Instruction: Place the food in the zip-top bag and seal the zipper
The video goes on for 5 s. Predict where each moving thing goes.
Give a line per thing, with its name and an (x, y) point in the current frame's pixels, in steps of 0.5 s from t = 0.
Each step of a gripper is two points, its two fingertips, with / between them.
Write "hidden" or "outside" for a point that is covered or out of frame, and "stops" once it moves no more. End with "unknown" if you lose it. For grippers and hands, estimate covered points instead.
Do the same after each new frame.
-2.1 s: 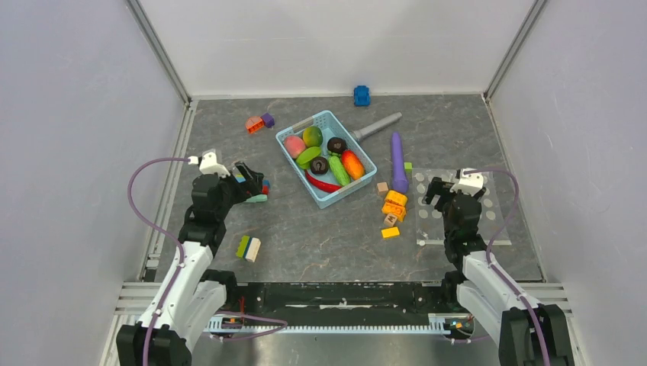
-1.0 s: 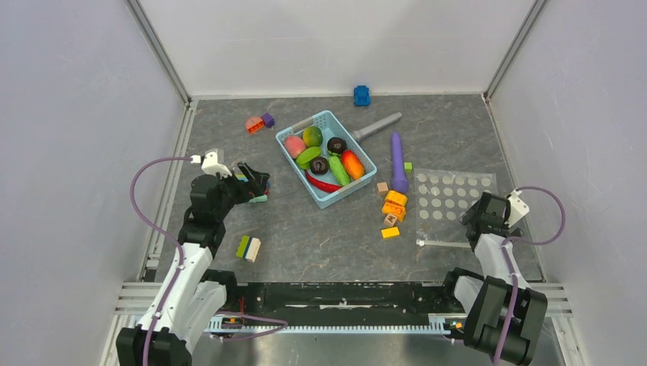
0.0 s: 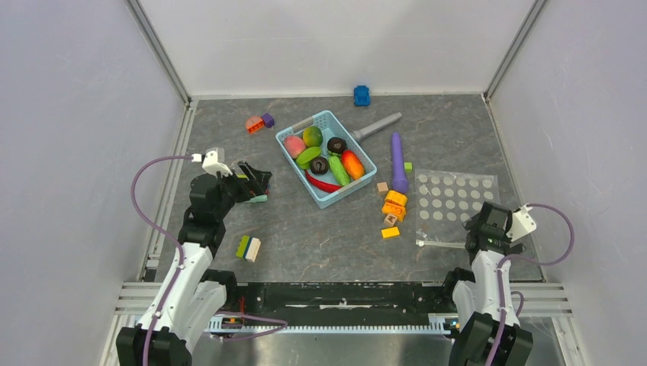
clear dotted zip-top bag: (460, 207) (458, 206) (456, 198) (452, 192) (438, 186) (409, 180) (384, 182) (372, 189) (371, 187) (370, 180) (367, 177)
robot's left gripper: (247, 178)/(269, 173) (248, 179)/(270, 173) (247, 179)/(269, 173) (260, 178)/(280, 176) (321, 183)/(338, 193) (384, 201)/(399, 219) (356, 188)/(374, 208) (348, 195)/(367, 211) (349, 197)/(368, 210) (356, 201)/(361, 204) (357, 202)/(357, 202)
robot's right gripper: (476, 228)/(494, 253) (481, 227)/(492, 245) (486, 233)/(486, 233) (485, 203)/(485, 203) (445, 164)/(445, 164) (399, 160)/(399, 160) (370, 150)/(370, 150) (357, 159)/(357, 159) (358, 158)/(358, 158) (356, 158)/(356, 158) (353, 173)/(383, 164)

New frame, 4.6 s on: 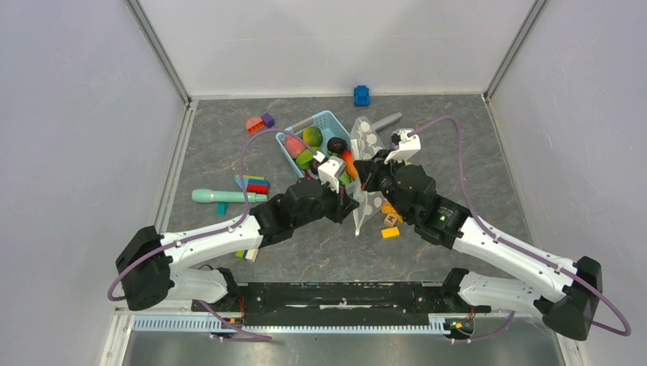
clear dotted zip-top bag: (368, 177) (367, 177) (362, 180) (362, 183) (363, 185) (349, 190) (326, 197) (268, 193) (278, 200) (301, 206) (307, 210)
robot's left gripper: (358, 203)/(358, 203) (356, 201)/(356, 201) (356, 207)/(356, 207) (354, 208)/(354, 208) (351, 210)/(351, 210) (350, 211)/(350, 211) (313, 196)/(315, 196) (248, 196)/(272, 200) (261, 200)/(292, 201) (290, 208)/(318, 211) (301, 209)/(328, 213)
robot's right gripper: (356, 161)/(356, 161) (362, 179)/(392, 169) (353, 196)/(379, 179) (354, 192)/(381, 174) (346, 198)/(371, 179) (347, 183)/(369, 174) (334, 189)/(334, 189) (259, 195)/(259, 195) (295, 196)/(295, 196) (320, 202)/(320, 202) (324, 207)/(324, 207)

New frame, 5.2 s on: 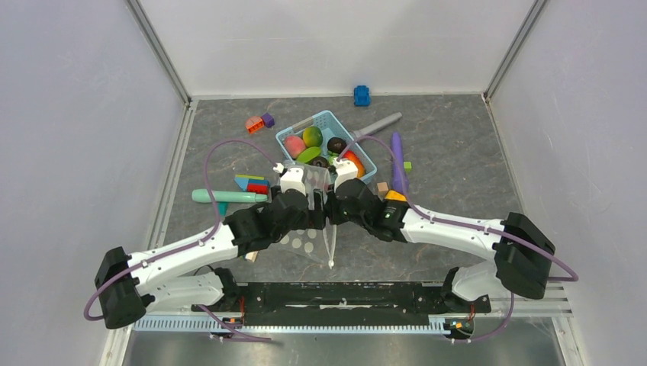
clear dotted zip-top bag: (307, 212) (307, 209) (304, 203) (308, 206) (311, 209) (309, 211) (308, 211) (308, 210) (306, 210) (302, 205) (299, 198)
robot's left gripper: (299, 209)/(326, 212) (294, 214)/(320, 218) (294, 203)/(295, 203) (258, 196)/(278, 196) (301, 221)/(327, 227) (306, 219)/(332, 223) (303, 216)/(328, 220) (300, 215)/(322, 219) (309, 215)/(309, 215) (281, 201)/(281, 201) (271, 200)/(271, 200)
robot's right gripper: (324, 208)/(324, 208) (320, 205)/(320, 205) (328, 204)/(328, 204) (340, 208)/(340, 208) (329, 206)/(329, 206) (326, 208)/(326, 208) (324, 209)/(324, 209) (325, 210)/(325, 210) (324, 211)/(324, 211) (337, 208)/(337, 208) (327, 201)/(331, 199)

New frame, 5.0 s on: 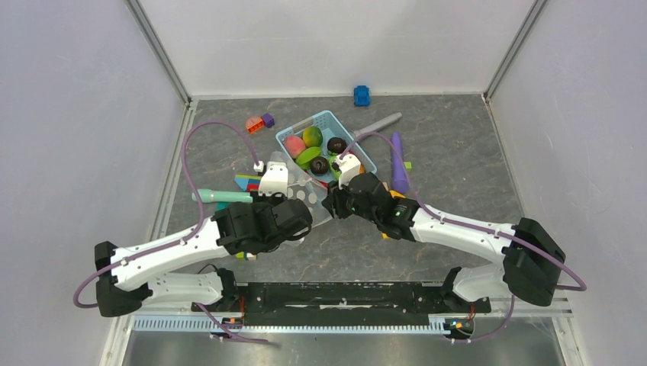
clear dotted zip-top bag: (298, 197) (290, 199) (285, 198) (284, 197) (282, 197) (282, 195) (282, 195) (282, 197) (281, 199) (282, 202) (280, 206)
dark round fruit: (319, 165) (319, 165) (319, 165) (319, 165) (318, 166) hidden hidden hidden (320, 171) (302, 189) hidden
green toy cucumber: (339, 170) (339, 170) (339, 170) (339, 170) (339, 171) (339, 173) (342, 176) (351, 181) (349, 181) hidden hidden
red chili pepper: (321, 183) (321, 183) (321, 183) (321, 183) (321, 183) (321, 184) (323, 187) (331, 193) stops
robot's left gripper: (272, 201)/(272, 201) (274, 198)/(274, 198) (273, 191)/(273, 191) (278, 189)/(278, 189) (274, 189)/(274, 189) (270, 190)/(270, 190) (269, 192)/(269, 192) (276, 192)/(276, 192) (278, 193)/(278, 193) (284, 195)/(284, 195) (289, 196)/(289, 196)
robot's right gripper: (323, 202)/(331, 197) (305, 208)/(322, 186) (334, 176)/(357, 161) (329, 162)/(351, 153) (312, 164)/(332, 153) (311, 167)/(330, 158) (332, 173)/(348, 166) (335, 166)/(351, 158) (316, 186)/(324, 171) (303, 195)/(312, 181) (300, 195)/(317, 176)

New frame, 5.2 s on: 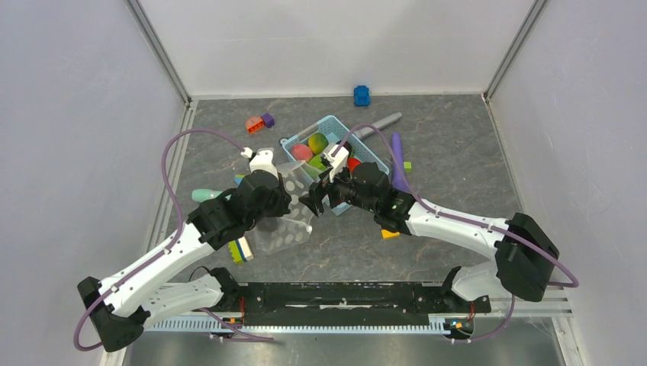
green toy cucumber: hidden hidden hidden (347, 180) (347, 180) (347, 179) (344, 173) (327, 170) (301, 191) (298, 189) (294, 188)
robot's right gripper: (300, 197)/(319, 176) (309, 188)/(329, 167) (332, 160)/(357, 149) (335, 172)/(356, 164) (339, 178)/(354, 172) (341, 177)/(351, 173) (339, 162)/(348, 158) (321, 165)/(329, 158) (297, 186)/(302, 177) (293, 174)/(299, 166) (289, 183)/(298, 175)

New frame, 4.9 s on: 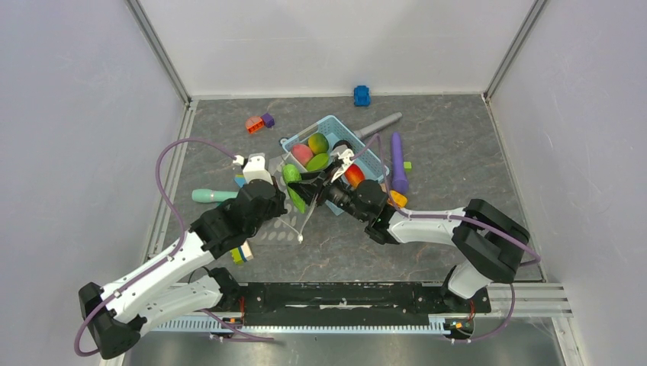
green toy cucumber: (294, 188) (284, 201) (272, 215) stops
red-orange toy fruit: (357, 178) (355, 177) (354, 176) (355, 176) (355, 176) (355, 176) (355, 176) (356, 174) (344, 176) (321, 184) (306, 192)
robot's right gripper: (289, 182)/(297, 175) (284, 192)/(303, 175) (289, 185)/(310, 164) (327, 167)/(352, 154) (339, 171)/(363, 158) (345, 176)/(367, 165) (348, 178)/(363, 170) (347, 177)/(360, 169) (337, 167)/(349, 158) (314, 190)/(319, 177) (295, 198)/(300, 184)

